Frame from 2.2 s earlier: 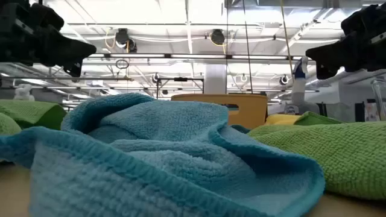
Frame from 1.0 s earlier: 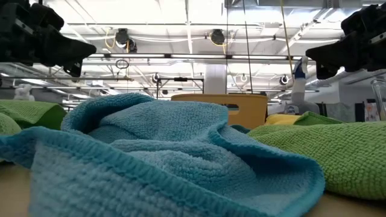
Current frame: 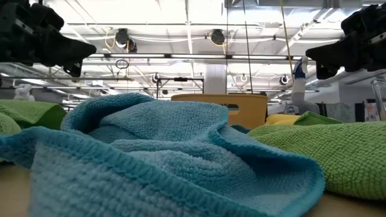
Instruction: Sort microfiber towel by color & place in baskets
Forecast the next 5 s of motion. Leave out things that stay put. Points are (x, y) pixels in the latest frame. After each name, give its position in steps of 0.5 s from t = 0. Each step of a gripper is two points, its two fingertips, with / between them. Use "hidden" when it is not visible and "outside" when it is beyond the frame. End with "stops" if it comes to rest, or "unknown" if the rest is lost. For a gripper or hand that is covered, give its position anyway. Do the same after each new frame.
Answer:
robot's left gripper: (94, 51)/(93, 50) (94, 51)/(93, 50) (94, 51)/(93, 50) (94, 51)/(93, 50) (95, 50)/(93, 49) (95, 24)/(94, 23) outside outside outside outside (154, 14)/(155, 13)
robot's right gripper: (305, 53)/(305, 53) (305, 53)/(305, 53) (305, 53)/(305, 53) (305, 53)/(305, 53) (305, 53)/(305, 53) (305, 53)/(305, 53) (305, 53)/(305, 53) (305, 53)/(305, 53) (303, 47)/(303, 47) (307, 7)/(307, 7) outside

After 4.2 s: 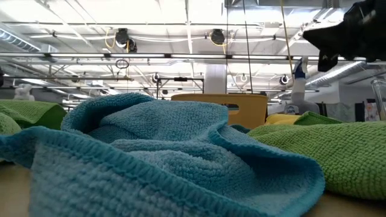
teal microfiber towel: hidden hidden hidden hidden hidden hidden hidden hidden hidden (167, 14) (168, 5)
robot's left gripper: outside outside (143, 33)/(144, 32) (121, 68)/(124, 67) (112, 86)/(130, 86) (100, 116)/(121, 119) (102, 141)/(123, 142) (122, 138)/(124, 137) (165, 45)/(165, 44) (171, 2)/(171, 1) outside
robot's right gripper: (301, 34)/(301, 34) outside outside outside outside outside outside outside outside outside outside

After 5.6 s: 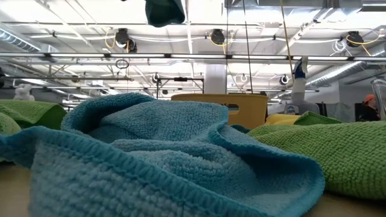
teal microfiber towel: (165, 2) (166, 1) (155, 1) (153, 1) hidden hidden hidden (374, 6) hidden hidden hidden
robot's left gripper: outside outside outside outside outside outside outside outside outside (155, 5)/outside outside

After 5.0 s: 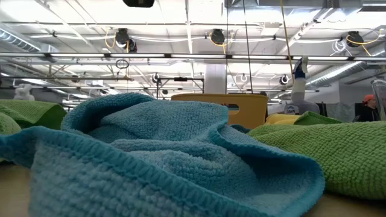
blue microfiber towel: (158, 163) (158, 163) (158, 163) (158, 163) (157, 164) (155, 165) (142, 162) (178, 158) (271, 35) hidden hidden
robot's left gripper: outside outside outside (135, 47)/outside (111, 113)/(146, 84) (122, 145)/(141, 139) (142, 168)/(148, 169) (154, 106)/(156, 104) outside outside outside
robot's right gripper: outside outside outside outside outside outside outside/(384, 0) outside outside outside outside

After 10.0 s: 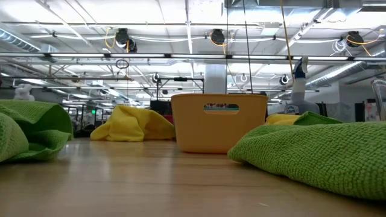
green microfiber towel: (29, 131) (29, 131) (29, 131) (29, 131) (29, 131) (29, 131) (29, 131) (30, 136) (37, 130) (46, 101) (69, 13)
robot's left gripper: outside outside outside outside outside outside outside outside outside (23, 79)/(24, 74) outside

